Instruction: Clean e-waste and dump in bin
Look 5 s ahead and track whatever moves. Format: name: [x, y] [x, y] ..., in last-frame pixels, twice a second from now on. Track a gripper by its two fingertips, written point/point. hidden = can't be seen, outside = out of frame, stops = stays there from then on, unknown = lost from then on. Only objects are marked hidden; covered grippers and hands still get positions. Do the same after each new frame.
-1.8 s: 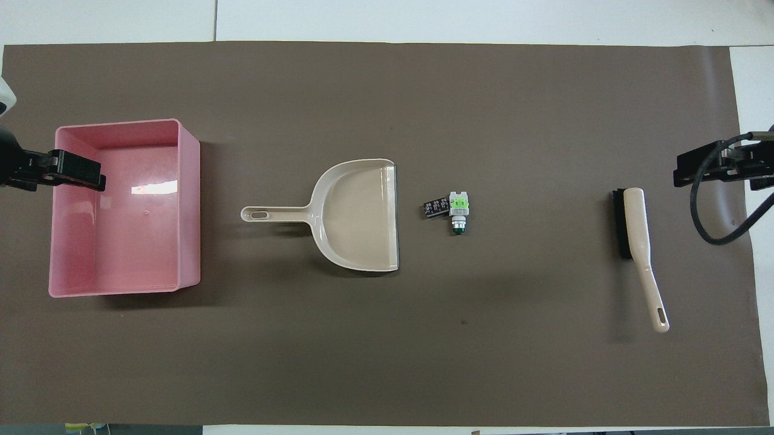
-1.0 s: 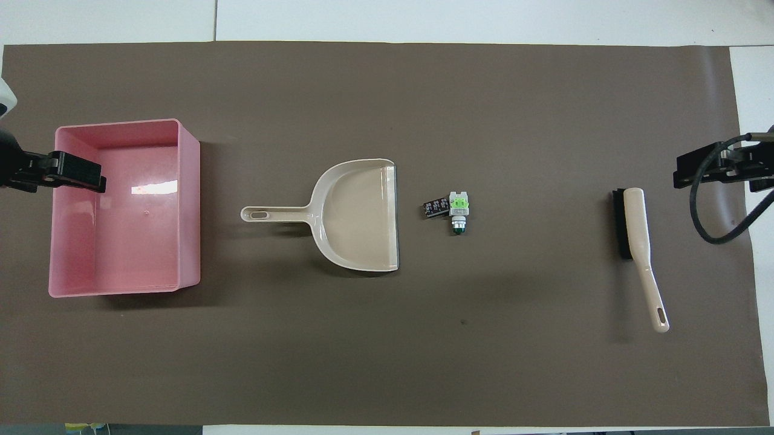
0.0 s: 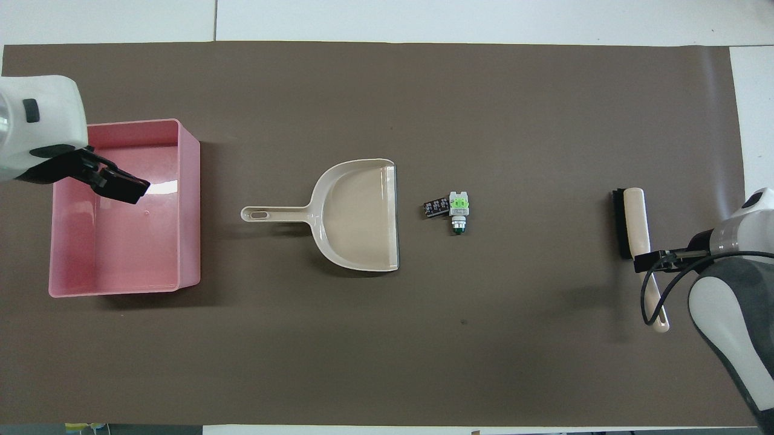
beige hand brush with black bristles: [640, 250] [640, 250] [640, 250] [640, 250] [640, 248] [624, 227] [578, 213] [542, 219] [518, 227] [491, 233] [438, 241]
grey and green push-button switch: [458, 211] [458, 211] [458, 211] [458, 211] [458, 211] [458, 211] [458, 211] [458, 211] [458, 211] [458, 211] [410, 218]
robot's left gripper: [143, 185]/[91, 151] [225, 213]/[202, 164] [281, 226]/[269, 180] [297, 234]/[287, 192] [303, 239]/[292, 198] [301, 231]/[294, 207] [299, 224]/[294, 209] [284, 214]/[281, 198] [285, 220]/[281, 205] [295, 230]/[293, 214] [296, 232]/[293, 216]
robot's right gripper: [691, 263]/[641, 265] [671, 282]/[626, 286] [674, 287]/[630, 290] [663, 287]/[637, 289] [655, 286]/[642, 286] [646, 264]/[633, 265] [604, 241]/[591, 245] [557, 252]/[545, 257] [544, 259]/[533, 264] [519, 264]/[508, 268] [462, 277]/[451, 281]

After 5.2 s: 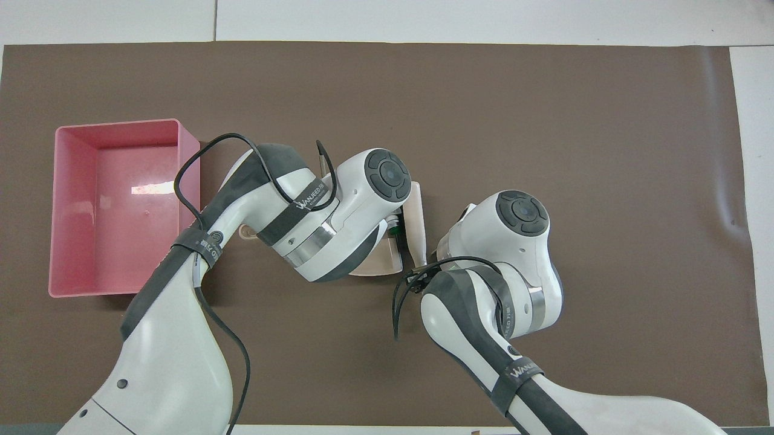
beige dustpan: [341, 222] [342, 221] [342, 211] [322, 206] [253, 187] [129, 172] [46, 178] [18, 186] [27, 193] [28, 186] [97, 188]
beige hand brush with black bristles: [417, 244] [390, 244] [397, 227] [463, 233] [579, 226] [643, 231] [639, 239] stops
black capacitor: hidden hidden hidden hidden [243, 192] [124, 183] [39, 188] [27, 179] [166, 157] [174, 163] [172, 161]
grey and green push-button switch: [389, 221] hidden hidden [347, 188] [281, 170] [158, 153] [77, 159] [71, 167] [165, 189] [161, 193] [161, 193]
robot's left gripper: [295, 233]/[292, 217] [297, 233]/[295, 218] [300, 222]/[298, 206] [270, 217]/[268, 201] [197, 204]/[195, 187] [72, 201]/[67, 182] outside outside outside outside [12, 202]/[10, 180]
robot's right gripper: [435, 284]/[424, 286] [398, 286]/[388, 288] [415, 286]/[404, 289] [480, 281]/[467, 283] [602, 266]/[588, 268] [673, 268]/[660, 270] [664, 277]/[651, 278] [661, 279]/[649, 281] [678, 270]/[641, 274] [707, 220]/[650, 227] [758, 197]/[687, 190]

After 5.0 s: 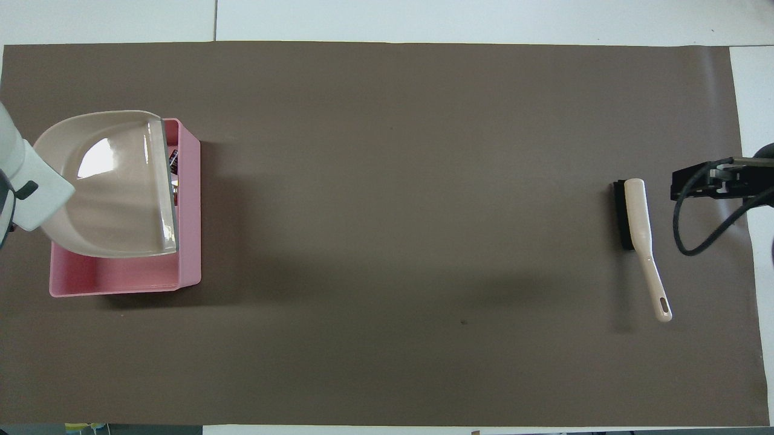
beige dustpan: [86, 186] [212, 205] [302, 220] [354, 220] [367, 222] [375, 221] stops
robot's left gripper: [1, 202]/outside [146, 210]/[147, 191] [251, 228]/[250, 210] [310, 229]/[309, 213] [324, 230]/[323, 214] [332, 228]/[331, 209] [325, 229]/[315, 182] [276, 225]/[232, 196] [179, 189]/[121, 194] [84, 158]/[20, 172] [54, 187]/outside
robot's right gripper: [748, 197]/[679, 191] outside/[717, 184] outside/[710, 189] outside/[715, 193] outside/[715, 187] outside/[714, 184] outside/[717, 178] outside/[716, 178] outside/[715, 178] outside/[715, 178] outside/[707, 178]

